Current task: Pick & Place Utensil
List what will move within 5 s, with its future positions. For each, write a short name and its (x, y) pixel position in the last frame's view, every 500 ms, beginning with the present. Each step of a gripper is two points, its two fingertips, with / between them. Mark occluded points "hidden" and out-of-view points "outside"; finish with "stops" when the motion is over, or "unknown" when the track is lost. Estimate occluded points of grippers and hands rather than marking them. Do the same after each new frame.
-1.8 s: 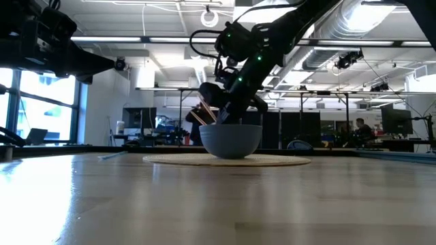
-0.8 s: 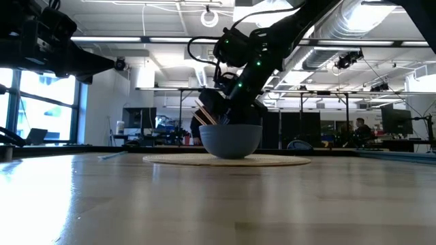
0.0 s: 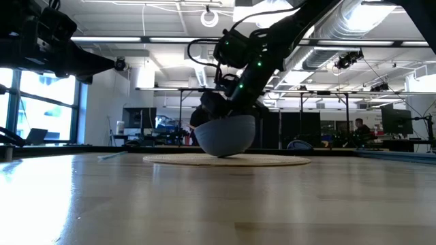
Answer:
blue-grey bowl: (225, 136) (227, 137) (228, 137) (233, 139) (238, 139) (234, 137) (236, 139) stops
robot's right gripper: (220, 134)/(221, 134) (222, 132)/(222, 132) (232, 133)/(232, 133) (241, 140)/(241, 140) (234, 141)/(234, 141) (230, 132)/(230, 132) (240, 127)/(240, 127) (246, 130)/(246, 130) (247, 136)/(247, 136) (241, 135)/(241, 135) (239, 120)/(239, 120)

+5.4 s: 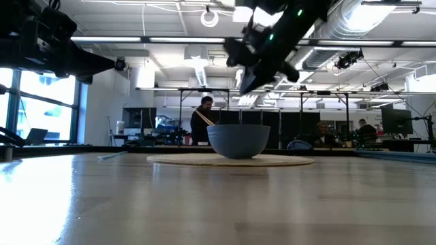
robot's right gripper: (241, 93)/(241, 93) (271, 50)/(271, 50) (386, 29)/(386, 29) outside outside outside outside outside outside outside outside

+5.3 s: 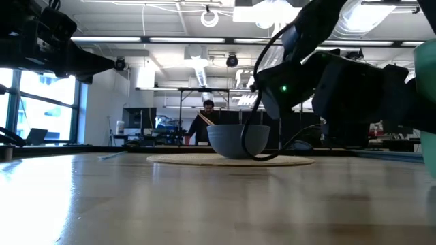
green cup: (433, 109) (432, 109) (429, 109) (429, 109) (429, 109) (429, 109) (429, 109) (429, 109) (426, 109) (404, 108) (366, 109)
robot's right gripper: outside outside (430, 175)/outside (375, 155)/(411, 167) (326, 63)/(347, 79) outside outside outside outside (419, 126)/(402, 116) (364, 152)/(361, 145)

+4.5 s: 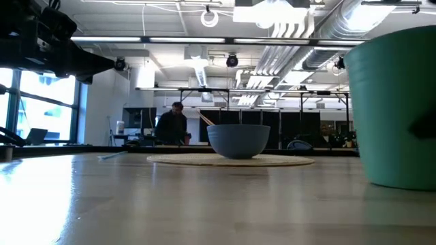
green cup: (403, 108) (364, 109) (334, 113) (291, 121) (246, 134) (212, 137) (181, 137) (157, 137) (158, 137) (156, 133) (144, 120)
robot's right gripper: (413, 129)/(397, 119) (367, 158)/(363, 150) (347, 156)/(349, 152) (320, 105)/(329, 108) (290, 93)/(297, 97) (215, 91)/(240, 78) (197, 99)/(221, 81) (153, 121)/(184, 91) (167, 122)/(198, 98) (174, 114)/(191, 103) (178, 112)/(182, 110)

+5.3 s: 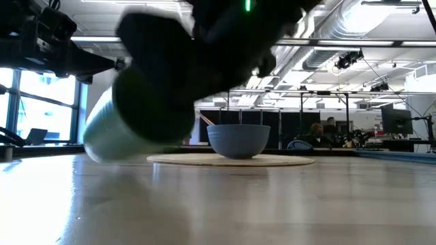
green cup: (138, 113) (222, 57) (311, 91) (312, 117) (307, 118) (302, 118) (302, 118) (302, 118) (302, 118) (302, 118) (299, 119)
robot's right gripper: (174, 102)/(175, 102) (258, 60)/(258, 60) (317, 78)/(317, 79) (312, 100)/(313, 101) (292, 69)/(295, 75) (351, 25)/(348, 39) (412, 114)/(402, 117) (361, 85)/(366, 91) (355, 142)/(366, 139) (330, 145)/(341, 141) (299, 137)/(306, 137)

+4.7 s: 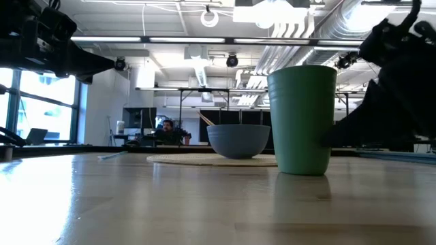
green cup: (302, 118) (296, 119) (294, 119) (294, 112) (293, 33) (283, 82) (277, 115) (273, 128) (272, 130) stops
robot's right gripper: (317, 142)/(327, 139) (288, 132)/(294, 133) (278, 125)/(285, 128) (277, 118)/(285, 121) (275, 40)/(290, 51) (270, 87)/(285, 91) (267, 118)/(278, 120) (263, 133)/(273, 135) stops

